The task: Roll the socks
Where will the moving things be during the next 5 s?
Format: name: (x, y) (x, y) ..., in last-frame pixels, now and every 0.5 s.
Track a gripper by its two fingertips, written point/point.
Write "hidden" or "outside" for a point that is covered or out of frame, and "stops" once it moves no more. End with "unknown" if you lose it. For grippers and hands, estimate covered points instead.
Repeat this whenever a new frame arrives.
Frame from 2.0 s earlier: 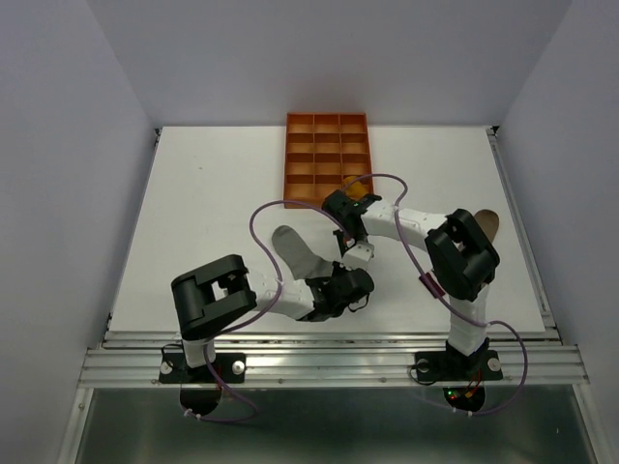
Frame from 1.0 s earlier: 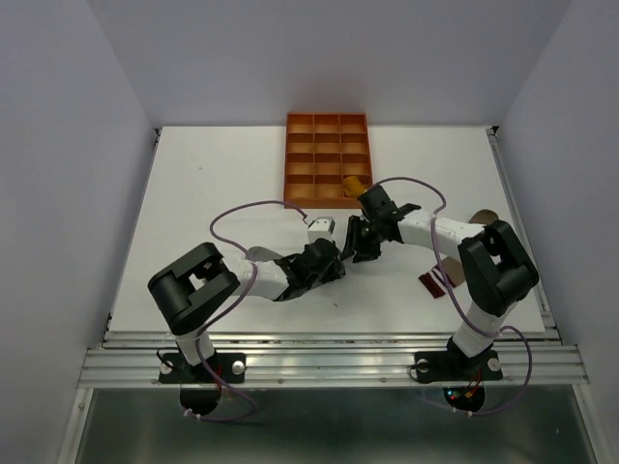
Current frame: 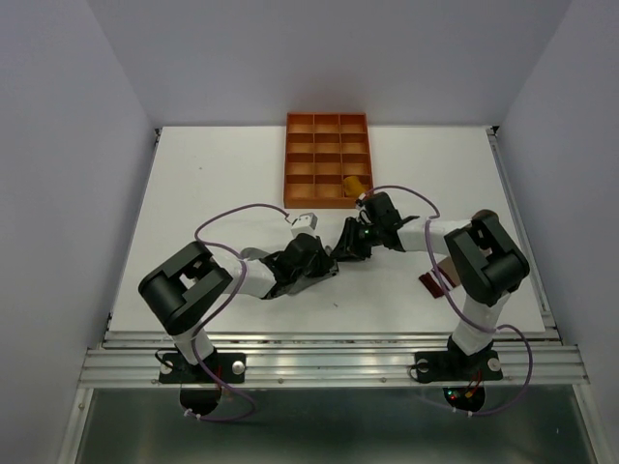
grey sock with black stripes: (288, 271) (285, 272) (313, 262) (338, 253) (335, 255) (329, 258) (322, 258) (305, 253) (289, 250) stops
robot's left gripper: (331, 261)/(331, 261) (327, 262)/(327, 262) (312, 266)/(319, 265) (297, 269)/(304, 267) (289, 273)/(296, 270) (286, 277)/(293, 275) (284, 280)/(290, 277) (320, 270)/(326, 268) (323, 268)/(334, 266) (307, 272)/(318, 269) (305, 271)/(314, 268)
robot's right gripper: (330, 258)/(335, 260) (329, 259)/(329, 259) (358, 252)/(358, 252) (382, 239)/(382, 239) (375, 243)/(375, 243) (359, 254)/(359, 254) (346, 261)/(353, 258) (321, 256)/(331, 258) (308, 255)/(317, 258) stops

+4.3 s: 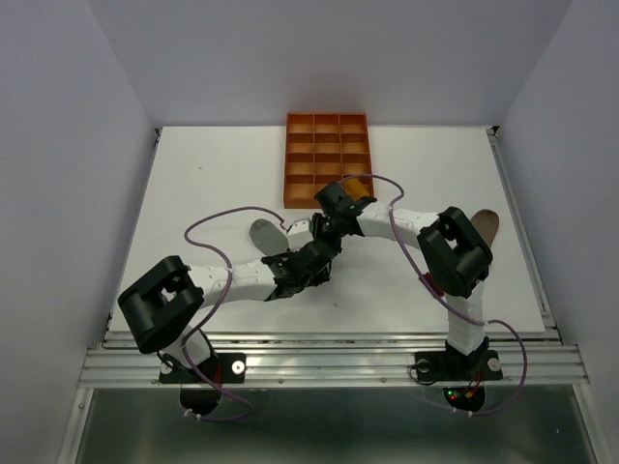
grey sock with black stripes: (285, 250) (285, 251) (284, 251) (286, 251) (291, 260) (291, 266) (289, 268) (288, 270) (287, 270) (293, 269) (304, 270)
robot's left gripper: (315, 271)/(326, 269) (304, 273)/(314, 269) (310, 268)/(310, 268) (312, 272)/(312, 272) (304, 292)/(304, 292) (296, 300)/(296, 300) (294, 305)/(294, 305) (294, 306)/(294, 306) (293, 306)/(293, 306) (279, 293)/(290, 284) (269, 290)/(282, 282)
robot's right gripper: (306, 255)/(315, 258) (305, 255)/(314, 258) (304, 254)/(314, 257) (309, 220)/(322, 224) (338, 222)/(347, 216) (310, 273)/(312, 258) (308, 298)/(304, 282) (312, 303)/(306, 288) (303, 295)/(301, 290) (303, 289)/(303, 288) (304, 300)/(305, 300)

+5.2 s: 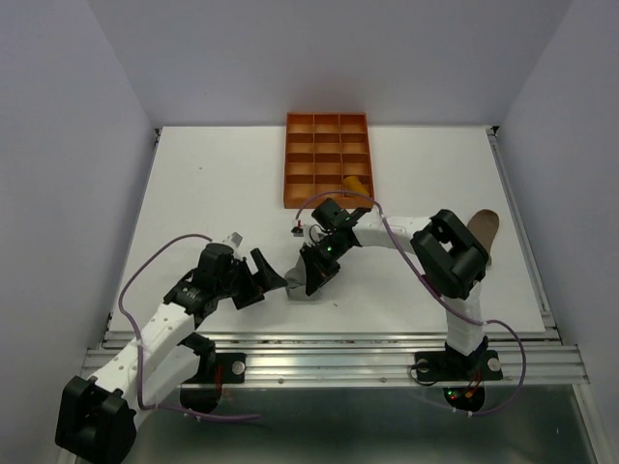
grey sock with black stripes: (309, 272) (312, 271) (315, 271) (320, 270) (327, 267) (322, 274) (320, 278) (320, 278) (319, 278) (320, 278) (324, 280)
robot's left gripper: (264, 295)/(285, 282) (272, 291)/(291, 281) (286, 288)/(300, 282) (299, 281)/(299, 281) (302, 279)/(302, 279) (300, 290)/(300, 290) (297, 298)/(297, 298) (296, 300)/(296, 300) (297, 300)/(297, 300) (292, 298)/(298, 293) (283, 256)/(290, 251)
robot's right gripper: (308, 293)/(309, 293) (309, 289)/(310, 289) (310, 288)/(311, 289) (310, 286)/(313, 287) (306, 266)/(315, 260) (300, 292)/(304, 277) (302, 313)/(305, 297) (303, 314)/(307, 298) (304, 313)/(308, 299) (305, 302)/(305, 302) (311, 293)/(312, 292)

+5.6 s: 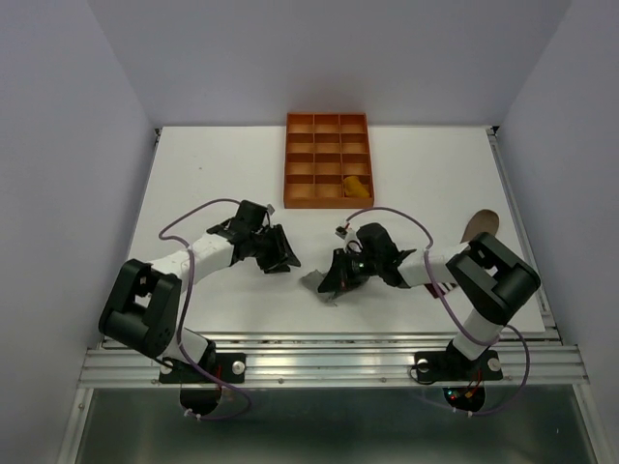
grey sock with black stripes: (335, 283) (338, 283) (341, 282) (340, 281) (321, 281) (308, 282) (305, 287) (303, 291) (297, 288) (281, 280) (277, 279)
robot's left gripper: (290, 269)/(300, 264) (301, 279)/(315, 275) (307, 281)/(319, 278) (316, 274)/(316, 274) (287, 275)/(287, 275) (276, 284)/(276, 284) (278, 289)/(278, 289) (279, 292)/(279, 292) (268, 282)/(269, 282) (238, 269)/(242, 266) (280, 265)/(281, 265)
robot's right gripper: (322, 289)/(323, 289) (323, 291)/(324, 291) (323, 289)/(324, 289) (322, 278)/(329, 275) (305, 268)/(314, 255) (287, 291)/(293, 275) (285, 303)/(292, 285) (286, 310)/(292, 295) (283, 294)/(284, 292) (273, 298)/(273, 294) (271, 299)/(271, 295)

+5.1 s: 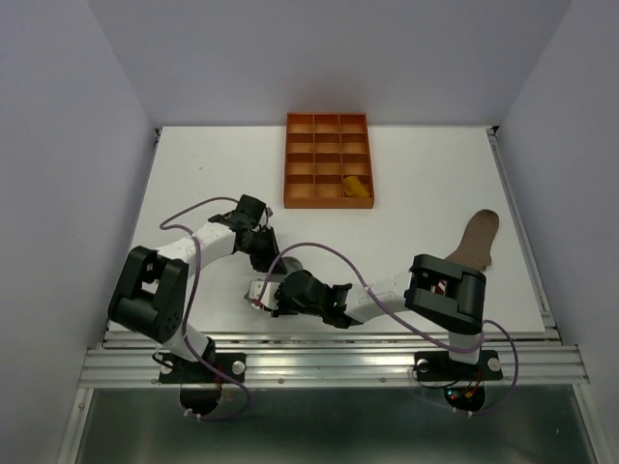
grey sock with black stripes: (277, 279) (278, 280) (279, 281) (280, 280) (281, 278) (283, 278) (284, 278) (285, 278) (291, 276) stops
robot's left gripper: (286, 270)/(286, 270) (286, 273)/(286, 273) (286, 273)/(286, 273) (284, 270)/(284, 270) (276, 241)/(278, 240) (263, 284)/(275, 278) (262, 289)/(279, 280) (271, 289)/(282, 282) (283, 281)/(283, 281) (287, 279)/(287, 279) (290, 281)/(290, 280)
robot's right gripper: (271, 299)/(271, 295) (277, 303)/(278, 299) (282, 302)/(284, 299) (287, 296)/(289, 295) (289, 294)/(291, 294) (291, 294)/(293, 294) (291, 294)/(293, 294) (291, 293)/(293, 294) (294, 288)/(299, 287) (301, 269)/(311, 257) (290, 296)/(295, 277)

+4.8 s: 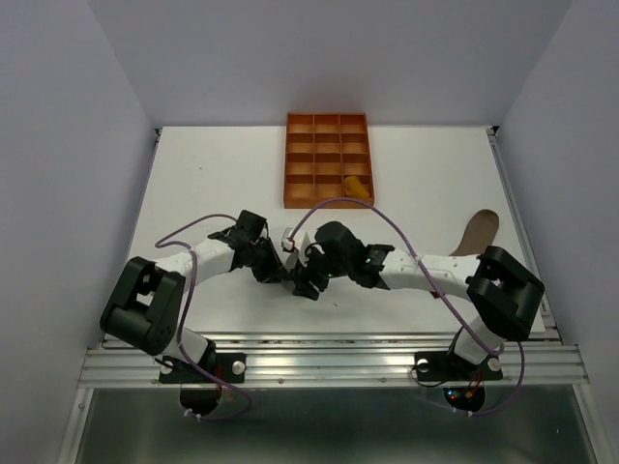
robot's left gripper: (289, 280)/(289, 280) (290, 282)/(290, 282) (286, 284)/(287, 284) (274, 279)/(283, 273) (266, 269)/(276, 264) (270, 275)/(281, 270) (272, 276)/(285, 270) (286, 270)/(286, 270) stops
robot's right gripper: (292, 292)/(297, 274) (295, 297)/(301, 278) (297, 290)/(298, 285) (295, 290)/(297, 286) (295, 282)/(297, 279) (295, 279)/(298, 278) (296, 279)/(299, 279) (297, 278)/(300, 278) (299, 272)/(309, 269) (298, 269)/(306, 255) (294, 282)/(300, 265)

